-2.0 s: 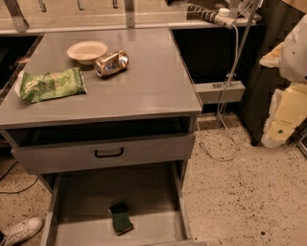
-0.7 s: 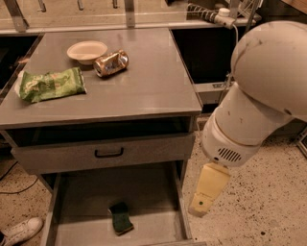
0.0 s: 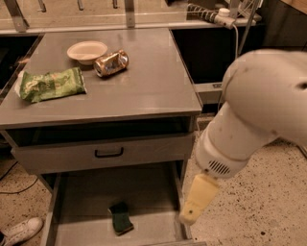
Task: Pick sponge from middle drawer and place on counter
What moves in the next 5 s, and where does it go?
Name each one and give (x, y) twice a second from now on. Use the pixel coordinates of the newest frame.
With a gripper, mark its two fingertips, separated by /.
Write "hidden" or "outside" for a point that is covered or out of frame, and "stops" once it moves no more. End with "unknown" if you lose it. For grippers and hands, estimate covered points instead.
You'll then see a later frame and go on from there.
robot gripper with yellow fingers: (185, 221)/(207, 155) (170, 236)/(195, 179) (164, 240)/(189, 187) (158, 243)/(184, 193) (152, 244)/(178, 199) (145, 244)/(172, 206) (135, 244)/(162, 217) (129, 244)/(157, 218) (125, 244)/(153, 219) (117, 244)/(143, 214) (111, 244)/(137, 213)

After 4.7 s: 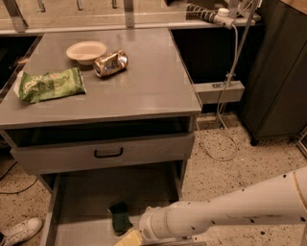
green and yellow sponge: (121, 219) (121, 219) (121, 219) (121, 219) (121, 219) (121, 219) (121, 219) (121, 219) (121, 219) (122, 217) (126, 214)
robot gripper with yellow fingers: (114, 244)/(140, 212) (109, 244)/(136, 213) (102, 244)/(130, 212) (96, 244)/(124, 211) (97, 240)/(124, 209) (100, 237)/(127, 209) (101, 237)/(128, 210) (101, 237)/(128, 212) (105, 234)/(126, 214) (111, 228)/(125, 216) (118, 224)/(126, 218)

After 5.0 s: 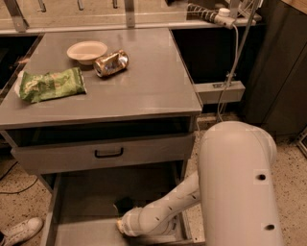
green and yellow sponge: (126, 214) (123, 214) (121, 213) (127, 209) (134, 205) (140, 200) (152, 190) (157, 183) (161, 175) (166, 162) (170, 150)
robot gripper with yellow fingers: (118, 224)/(126, 218) (116, 224)/(124, 216) (113, 223)/(122, 215) (119, 219)/(129, 210) (127, 216)/(136, 207) (133, 212)/(142, 203) (143, 202)/(153, 193) (148, 194)/(159, 185) (152, 187)/(163, 178) (156, 175)/(168, 166) (160, 163)/(171, 154)

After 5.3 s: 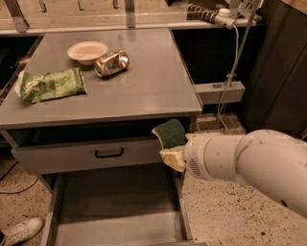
green and yellow sponge: (172, 142) (173, 137) (177, 117) (176, 106) (175, 95) (162, 84) (149, 74) (133, 75) (121, 81) (116, 86) (115, 89)
robot gripper with yellow fingers: (161, 156)/(174, 147) (162, 151)/(174, 142) (167, 131)/(179, 123) (166, 120)/(178, 112) (165, 109)/(177, 101) (153, 98)/(165, 92) (141, 86)/(153, 84) (127, 87)/(139, 86) (115, 92)/(126, 90) (109, 97)/(121, 96) (108, 98)/(120, 97)

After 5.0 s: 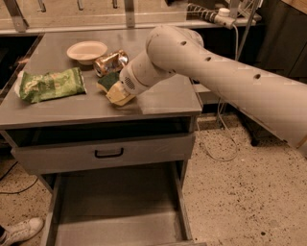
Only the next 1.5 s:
green and yellow sponge: (115, 89) (114, 90) (113, 93) (112, 95)
robot gripper with yellow fingers: (108, 98)/(120, 97) (106, 100)/(121, 97) (101, 105)/(123, 93) (95, 109)/(125, 89)

